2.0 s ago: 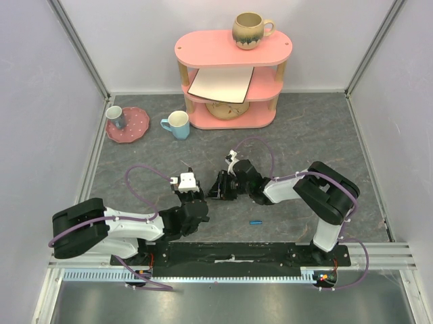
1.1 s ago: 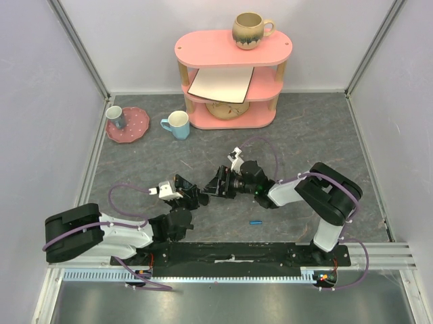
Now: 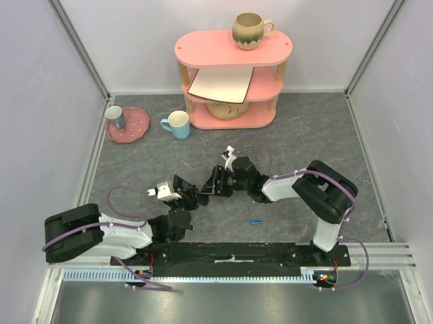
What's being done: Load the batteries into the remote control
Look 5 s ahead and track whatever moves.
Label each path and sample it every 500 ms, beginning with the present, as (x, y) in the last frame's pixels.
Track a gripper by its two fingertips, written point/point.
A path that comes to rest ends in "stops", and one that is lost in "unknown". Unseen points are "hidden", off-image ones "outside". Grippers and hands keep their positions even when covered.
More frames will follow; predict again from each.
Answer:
robot's left gripper: (191, 186)/(194, 185) (190, 186)/(193, 185) (190, 186)/(193, 185) (190, 186)/(193, 185) (190, 185)/(193, 184) (195, 182)/(199, 182) stops

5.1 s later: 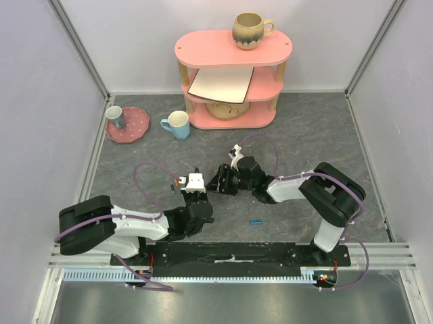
black remote control: (198, 190) (197, 190) (195, 191) (191, 192) stops
robot's left gripper: (198, 181)/(202, 181) (199, 181)/(203, 181) (194, 185)/(198, 184) (192, 188)/(194, 186) (191, 188)/(194, 187) (190, 188)/(192, 187) stops
robot's right gripper: (205, 189)/(214, 191) (207, 192)/(216, 193) (217, 194)/(224, 195) (204, 186)/(204, 186) (201, 192)/(201, 192) (200, 193)/(200, 193) stops

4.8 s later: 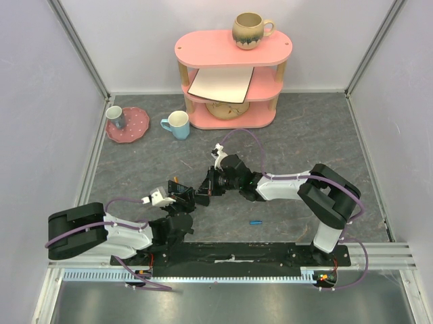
robot's right gripper: (197, 193)/(197, 193) (198, 192)/(198, 192) (198, 192)/(198, 192) (215, 201)/(215, 201) (206, 192)/(210, 192) (197, 189)/(198, 189) (195, 192)/(195, 192) (194, 192)/(194, 192) (194, 191)/(194, 191) (195, 191)/(195, 191) (202, 192)/(202, 192)

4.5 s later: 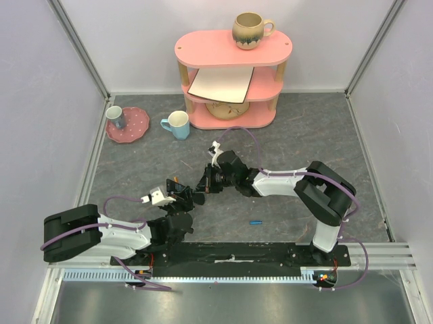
black remote control: (185, 192) (186, 190) (187, 187) (188, 186) (189, 196) (195, 212) (193, 231) (194, 231) (206, 211) (205, 200) (204, 188)
black battery cover: (198, 197) (200, 194) (202, 192) (204, 192) (205, 206) (210, 226) (205, 245) (206, 245) (216, 225) (214, 210) (212, 196)
robot's left gripper: (185, 187)/(187, 186) (185, 187)/(187, 186) (186, 187)/(189, 186) (190, 177)/(192, 176) (192, 183)/(193, 185) (206, 211)/(205, 216) (207, 233)/(205, 239) (207, 233)/(205, 238) (219, 204)/(219, 207) (207, 191)/(210, 192) (205, 182)/(208, 183)
robot's right gripper: (195, 191)/(195, 191) (203, 193)/(203, 193) (209, 198)/(215, 198) (221, 176)/(230, 173) (236, 172)/(250, 167) (240, 174)/(255, 170) (242, 176)/(257, 172) (242, 175)/(257, 172) (241, 175)/(256, 173) (238, 177)/(256, 177) (228, 189)/(243, 187)

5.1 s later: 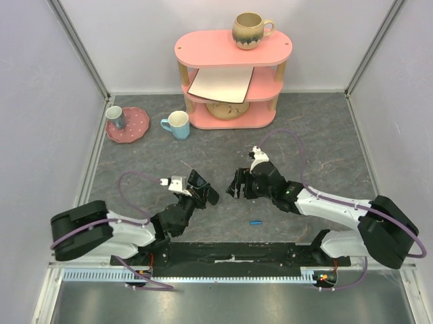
robot's right gripper: (228, 190)/(242, 188) (216, 186)/(229, 186) (211, 186)/(224, 187) (210, 187)/(222, 188) stops

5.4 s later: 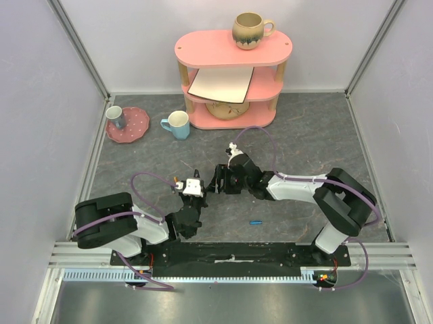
black remote control: (198, 190) (196, 190) (197, 189) (193, 188) (190, 192) (197, 195) (216, 195) (222, 196) (217, 204) stops
robot's left gripper: (199, 180)/(203, 180) (197, 180)/(201, 180) (199, 179)/(202, 179) (194, 177)/(198, 177) (185, 184)/(188, 184) (199, 193)/(201, 194) (217, 180)/(219, 181) (229, 193)/(229, 194) (222, 203)/(222, 204) stops
robot's right gripper: (209, 190)/(221, 190) (217, 196)/(230, 195) (221, 196)/(236, 195) (222, 192)/(236, 189) (217, 201)/(229, 196) (237, 176)/(253, 172) (263, 168)/(280, 167) (265, 183)/(276, 181) (261, 190)/(272, 188) (259, 189)/(269, 187) (256, 192)/(262, 190)

